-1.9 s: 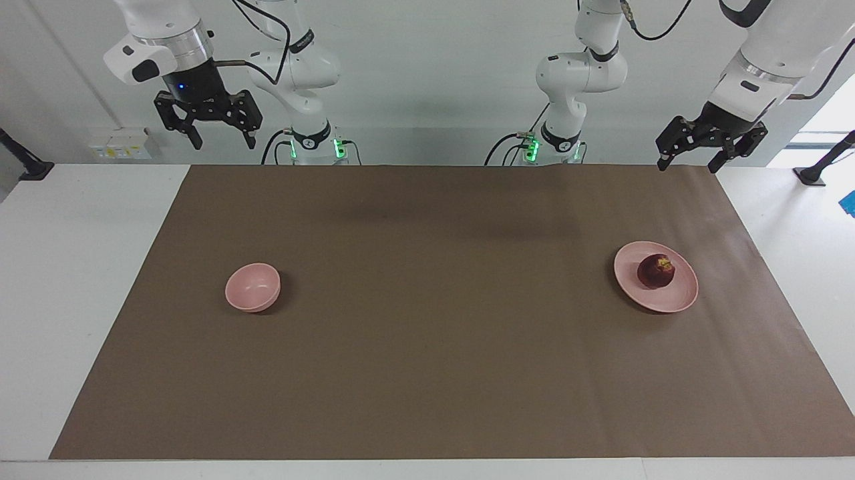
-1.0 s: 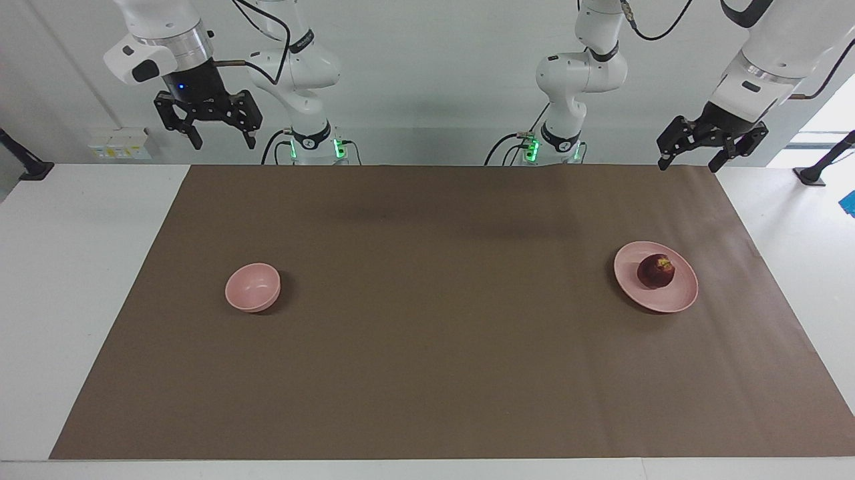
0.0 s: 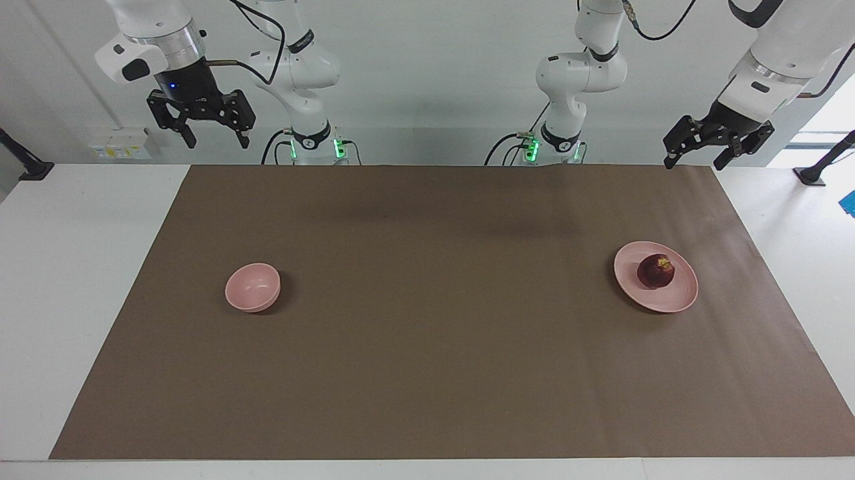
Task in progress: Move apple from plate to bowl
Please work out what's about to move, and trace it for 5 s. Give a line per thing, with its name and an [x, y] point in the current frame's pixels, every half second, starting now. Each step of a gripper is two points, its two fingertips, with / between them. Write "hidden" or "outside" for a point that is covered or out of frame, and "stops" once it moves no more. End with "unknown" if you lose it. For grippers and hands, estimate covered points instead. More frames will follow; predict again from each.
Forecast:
dark red apple: [656, 271] [656, 271] [656, 271] [656, 271] [656, 271] [656, 271] [656, 271] [657, 270] [659, 270] [649, 261] [622, 250]
robot's left gripper: [669, 158]/[716, 159] [666, 161]/[712, 162] [670, 190]/[712, 191] [663, 214]/[704, 216] [651, 231]/[689, 233] [636, 256]/[672, 258] [637, 273]/[673, 276] [642, 276]/[673, 279] [643, 275]/[671, 277] [639, 267]/[664, 270] [608, 253]/[627, 253]
robot's right gripper: [192, 144]/[241, 145] [189, 144]/[238, 145] [187, 144]/[236, 145] [187, 144]/[236, 145] [188, 144]/[236, 145] [193, 150]/[241, 150] [194, 150]/[242, 150] [194, 150]/[242, 151] [194, 150]/[242, 151] [212, 150]/[260, 148] [239, 157]/[281, 147]

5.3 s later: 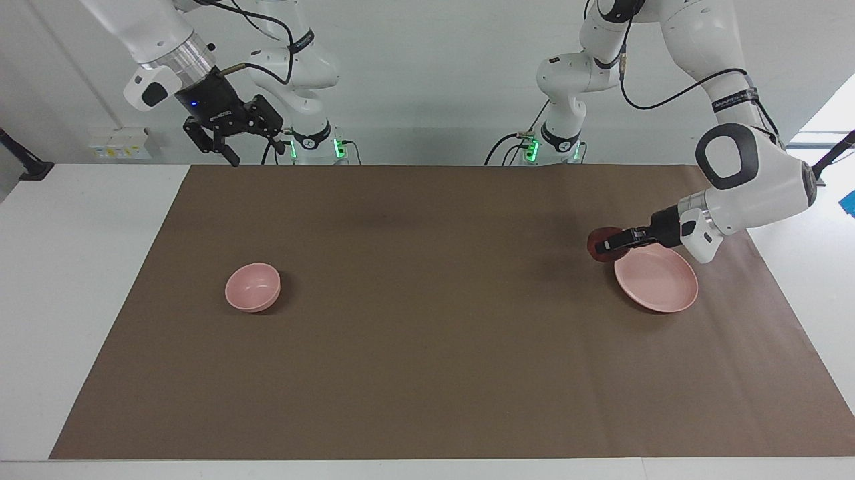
dark red apple: [607, 244] [582, 244] [579, 243] [538, 229] [505, 218] [445, 197] [398, 181] [387, 178] stops
robot's left gripper: [594, 251]/[610, 248] [575, 252]/[592, 247] [561, 249]/[578, 242] [520, 237]/[531, 225] [471, 224]/[479, 204] [413, 211]/[419, 189] [392, 195]/[399, 174] [382, 188]/[388, 167] stops
robot's right gripper: [247, 169]/[287, 157] [283, 196]/[317, 176] [331, 201]/[360, 178] [358, 206]/[381, 180] [389, 204]/[408, 178] [395, 200]/[412, 175] [393, 200]/[410, 176] [389, 194]/[404, 170] [384, 189]/[398, 165] stops

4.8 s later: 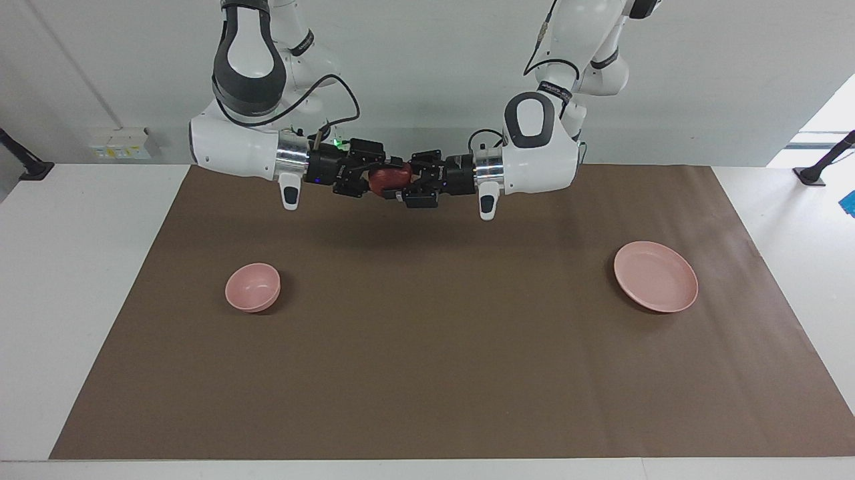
dark red apple: [389, 179] [384, 182] [360, 196] [313, 221] [262, 261] [248, 279] [247, 285] stops
robot's left gripper: [385, 194]/[390, 172] [386, 196]/[391, 171] [404, 212]/[411, 185] [447, 232]/[464, 213] [483, 243]/[509, 232] [534, 249]/[568, 246] [577, 243]/[615, 246] [637, 226]/[680, 227] [647, 209]/[693, 212] [655, 190]/[701, 192] [660, 181]/[704, 181]
robot's right gripper: [387, 187]/[401, 165] [386, 187]/[401, 166] [356, 201]/[375, 183] [284, 232]/[314, 221] [237, 266]/[275, 257] [225, 286]/[261, 275] stops

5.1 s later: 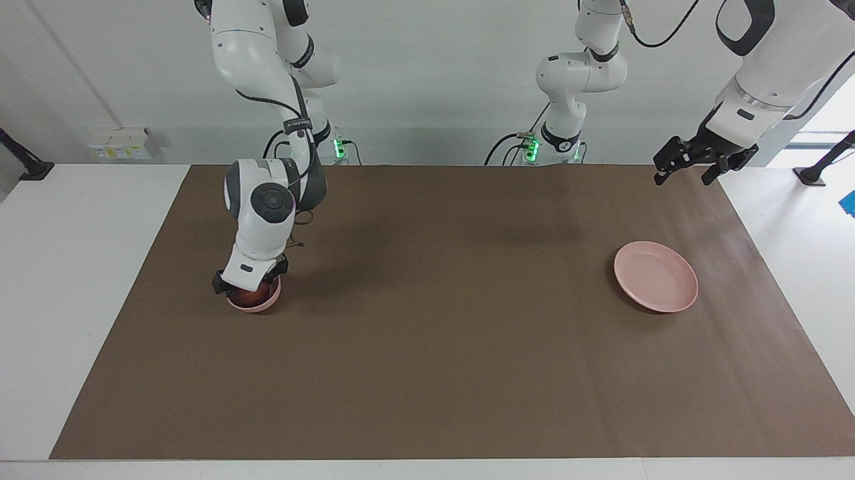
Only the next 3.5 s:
robot's right gripper: [227, 292]/[265, 281] [235, 275]/[278, 270] [241, 215]/[286, 219] [204, 143]/[253, 150] [181, 135]/[230, 139] [186, 139]/[235, 140] stops

